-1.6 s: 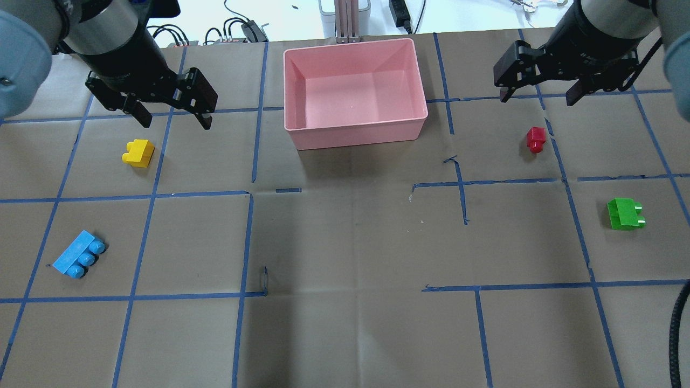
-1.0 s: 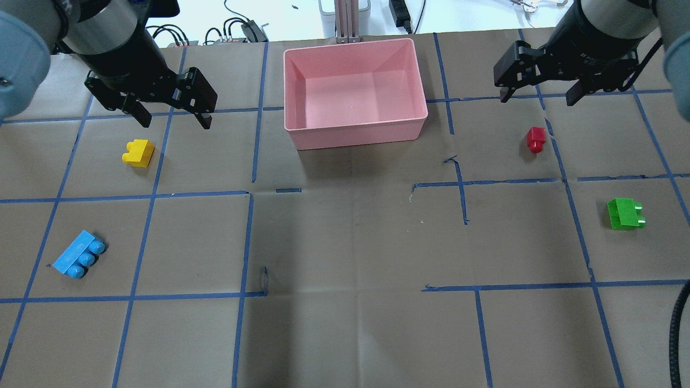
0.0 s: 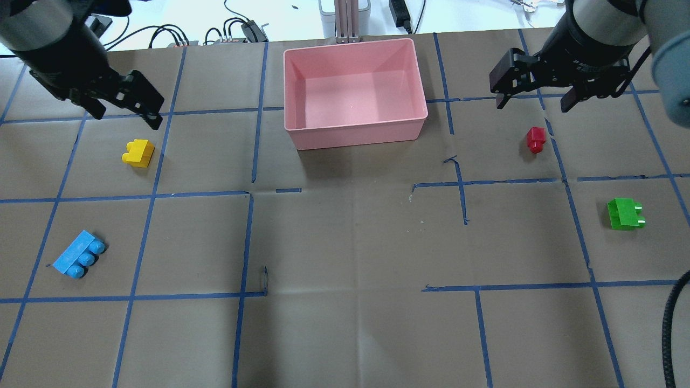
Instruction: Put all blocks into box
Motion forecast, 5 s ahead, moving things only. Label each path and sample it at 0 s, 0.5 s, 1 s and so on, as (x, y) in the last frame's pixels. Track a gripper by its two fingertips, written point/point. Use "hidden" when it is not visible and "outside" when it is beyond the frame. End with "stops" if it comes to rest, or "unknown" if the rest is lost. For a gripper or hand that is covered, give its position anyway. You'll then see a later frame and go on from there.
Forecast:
blue block: (79, 254) (79, 254) (79, 254) (79, 254) (79, 254) (79, 254) (79, 254) (79, 254) (79, 254) (78, 254) (55, 234)
robot's left gripper: (105, 117)/(157, 126) outside/(39, 153) outside outside/(27, 212) (41, 206)/(69, 224) (67, 221)/(92, 239) (77, 232)/(100, 250) (80, 242)/(103, 260) (80, 243)/(101, 260) (83, 245)/(99, 257) (67, 232)/(84, 244)
robot's right gripper: (499, 105)/(558, 108) (500, 114)/(556, 118) (559, 107)/(612, 106) (595, 126)/(642, 128) (600, 152)/(643, 156) (610, 183)/(650, 186) (612, 197)/(653, 199) (613, 204)/(654, 207) (611, 208)/(649, 211) (610, 211)/(647, 214) (615, 212)/(642, 214)

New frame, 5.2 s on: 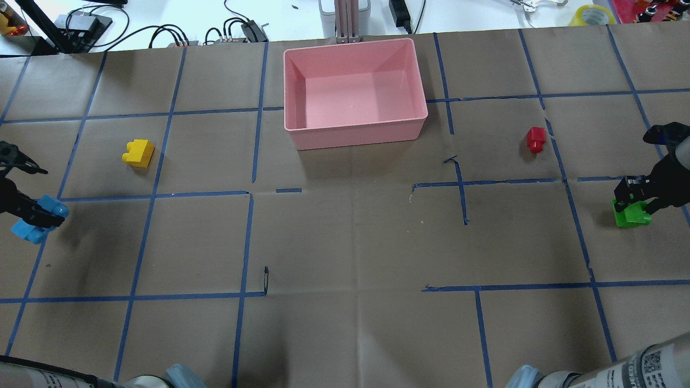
blue block: (39, 220) (55, 155) (91, 103) (185, 87) (278, 72) (300, 80) (307, 94) (314, 107) stops
green block: (632, 211) (633, 141) (612, 86) (530, 74) (448, 62) (414, 73) (390, 89) (368, 105) stops
robot's left gripper: (46, 211)/(64, 223) (26, 144)/(46, 154) (88, 82)/(113, 87) (198, 39)/(226, 38) (276, 59)/(302, 57) (301, 75)/(326, 73) (290, 64)/(328, 58) (232, 38)/(274, 30) (135, 39)/(177, 35) (72, 72)/(108, 73) (86, 100)/(120, 101)
robot's right gripper: (619, 208)/(646, 211) (640, 154)/(670, 156) (594, 70)/(624, 67) (496, 53)/(521, 55) (434, 53)/(455, 62) (387, 62)/(408, 71) (366, 60)/(394, 75) (372, 56)/(403, 72) (431, 49)/(466, 56) (488, 66)/(526, 64) (523, 108)/(559, 109)

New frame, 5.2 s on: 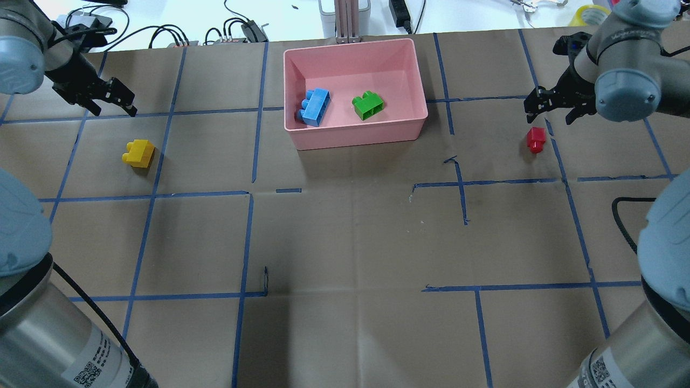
red block: (536, 139) (536, 139) (536, 139) (537, 140) (541, 127) (528, 92) (461, 65) (380, 62) (346, 80) (330, 116) (327, 119)
yellow block: (138, 153) (138, 153) (138, 153) (138, 153) (137, 153) (135, 152) (126, 134) (117, 95) (145, 63) (211, 57) (269, 69)
robot's left gripper: (100, 113)/(133, 113) (119, 137)/(151, 138) (124, 145)/(155, 147) (119, 151)/(150, 153) (117, 154)/(147, 155) (125, 154)/(146, 155) (117, 139)/(138, 141) (100, 98)/(122, 97) (134, 62)/(160, 57) (202, 60)/(230, 55) (279, 70)/(304, 64)
robot's right gripper: (529, 120)/(564, 122) (527, 132)/(562, 134) (523, 136)/(557, 137) (522, 140)/(550, 141) (529, 136)/(543, 137) (527, 89)/(542, 89) (449, 61)/(463, 64) (361, 62)/(374, 68) (340, 60)/(361, 71) (363, 50)/(396, 63) (422, 51)/(458, 58)

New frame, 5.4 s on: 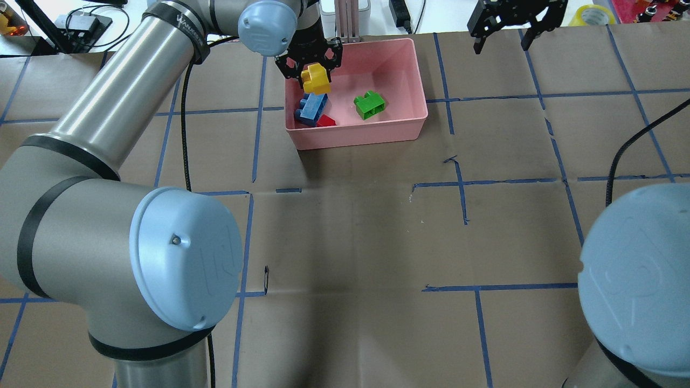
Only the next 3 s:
yellow block: (315, 79) (317, 88) (319, 97) stops
robot's left gripper: (302, 83)/(326, 77) (297, 79)/(334, 71) (256, 66)/(298, 60) (179, 105)/(228, 103) (159, 125)/(212, 125) stops
robot's right gripper: (476, 52)/(519, 50) (495, 60)/(546, 55) (491, 114)/(544, 108) (485, 116)/(540, 113) (475, 113)/(531, 113) stops

